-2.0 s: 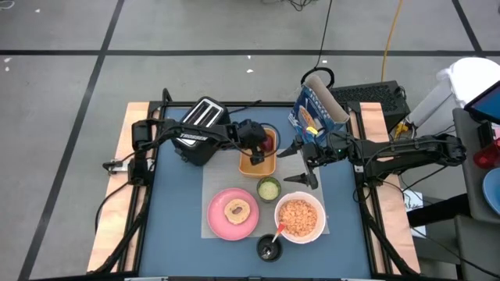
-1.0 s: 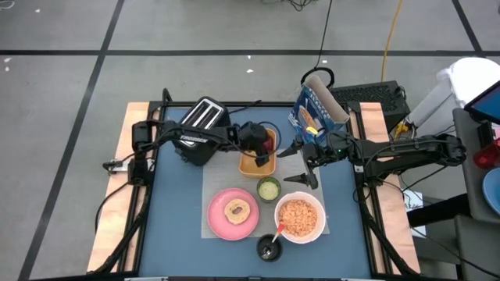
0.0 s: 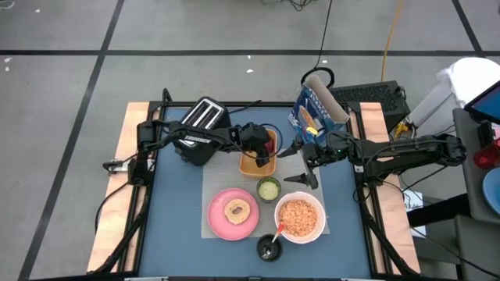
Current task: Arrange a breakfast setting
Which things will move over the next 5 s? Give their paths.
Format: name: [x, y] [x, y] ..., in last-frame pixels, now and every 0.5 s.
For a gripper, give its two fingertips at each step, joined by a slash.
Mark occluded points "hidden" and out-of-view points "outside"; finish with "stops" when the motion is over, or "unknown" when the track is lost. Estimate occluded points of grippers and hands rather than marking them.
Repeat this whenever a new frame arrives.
dark red apple: [266, 145] [264, 140] [262, 135] [261, 130] [264, 139] [266, 147] stops
robot's left gripper: [263, 139]/[269, 151] [262, 138]/[267, 150] [261, 135]/[266, 147] [259, 124]/[264, 138] [263, 135]/[267, 151] [264, 140]/[268, 157] [265, 140]/[269, 156] [265, 140]/[268, 156] [265, 140]/[268, 156] [265, 139]/[269, 157] [264, 140]/[269, 163]
robot's right gripper: [283, 179]/[277, 157] [283, 179]/[277, 157] [283, 178]/[277, 157] [282, 175]/[278, 160] [278, 164]/[279, 156] [277, 153]/[280, 147] [270, 150]/[272, 145] [264, 150]/[265, 145] stops

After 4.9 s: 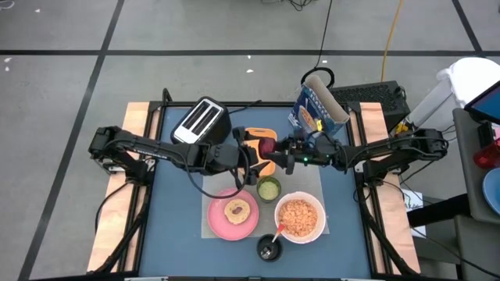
dark red apple: [267, 148] [266, 151] [266, 158] [266, 164] [266, 169] [266, 169] [266, 169] [265, 169] [253, 166] [229, 162] [227, 171]
robot's left gripper: [264, 138]/[270, 161] [260, 148]/[265, 172] [261, 149]/[266, 172] [263, 152]/[267, 176] [265, 156]/[267, 180] [265, 160]/[267, 175] [266, 161]/[267, 175] [265, 161]/[267, 175] [254, 158]/[256, 172] [227, 152]/[232, 164] [225, 163]/[230, 173]
robot's right gripper: [263, 153]/[265, 145] [263, 160]/[265, 148] [265, 177]/[263, 161] [265, 179]/[263, 162] stops

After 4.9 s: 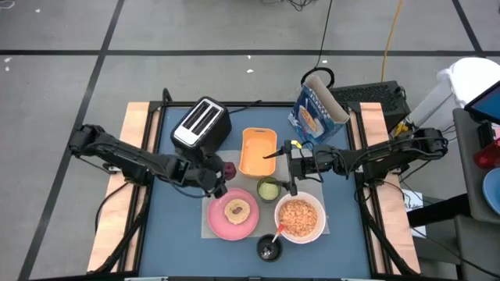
robot's left gripper: [225, 163]/[231, 174] [222, 163]/[228, 172] [220, 163]/[226, 172] [221, 164]/[226, 173] [221, 164]/[227, 173] [222, 164]/[227, 173] [221, 163]/[228, 175] [220, 161]/[229, 176] [220, 161]/[230, 176] [226, 160]/[236, 176] [233, 156]/[242, 172]

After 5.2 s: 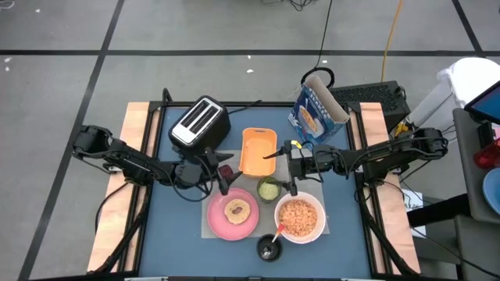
robot's right gripper: [265, 182]/[263, 159] [267, 188]/[263, 165] [268, 213]/[259, 189] [281, 236]/[272, 214] [284, 235]/[281, 215] [281, 237]/[280, 217] [279, 237]/[278, 219] [279, 233]/[278, 223] [279, 231]/[278, 225] stops

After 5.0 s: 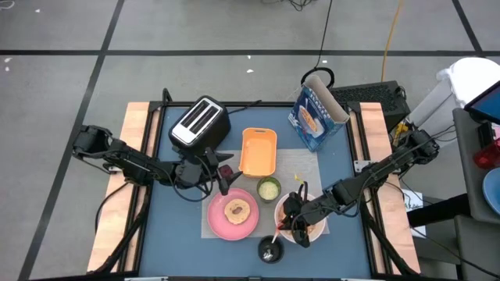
metal spoon with red handle: [273, 240] [273, 240] [269, 219] [264, 193] [258, 166] [251, 153] [240, 147] [240, 142] [238, 143] [235, 144] [233, 144]
robot's left gripper: [234, 155]/[243, 172] [234, 155]/[243, 172] [234, 155]/[243, 172] [234, 155]/[243, 172] [237, 156]/[244, 172] [246, 149]/[252, 168] [240, 137]/[243, 155] [238, 135]/[239, 151] [236, 131]/[236, 142] [236, 133]/[236, 139] [236, 135]/[236, 137]
robot's right gripper: [278, 228]/[278, 227] [280, 227]/[280, 227] [283, 220]/[283, 219] [282, 185]/[282, 184] [289, 162]/[289, 162] [278, 158]/[278, 158] [266, 154]/[266, 153] [261, 150]/[261, 150] [258, 153]/[258, 152] stops

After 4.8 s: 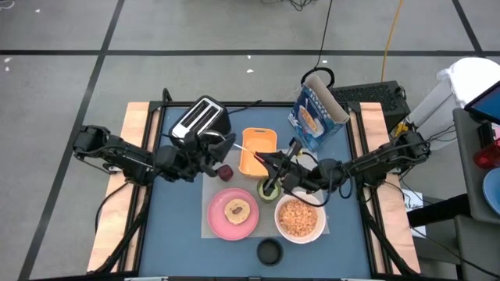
metal spoon with red handle: [234, 144] [232, 144] [225, 150] [223, 158] [225, 161] [227, 163] [228, 165] [229, 167] [230, 170] [230, 173] [230, 177]
robot's left gripper: [236, 135]/[236, 138] [236, 135]/[236, 136] [237, 136]/[237, 137] [238, 137]/[238, 138] [241, 140]/[241, 140] [243, 145]/[243, 145] [246, 147]/[246, 147] [247, 147]/[247, 147] [248, 151]/[248, 152] [250, 157]/[250, 157] [250, 164]/[250, 164]
robot's right gripper: [255, 154]/[256, 154] [255, 151]/[255, 151] [254, 152]/[258, 146] [260, 151]/[269, 141] [250, 172]/[252, 161] [246, 174]/[246, 166] [243, 176]/[242, 167] [237, 180]/[237, 172] [235, 187]/[233, 180] [235, 189]/[233, 182] [235, 181]/[233, 174]

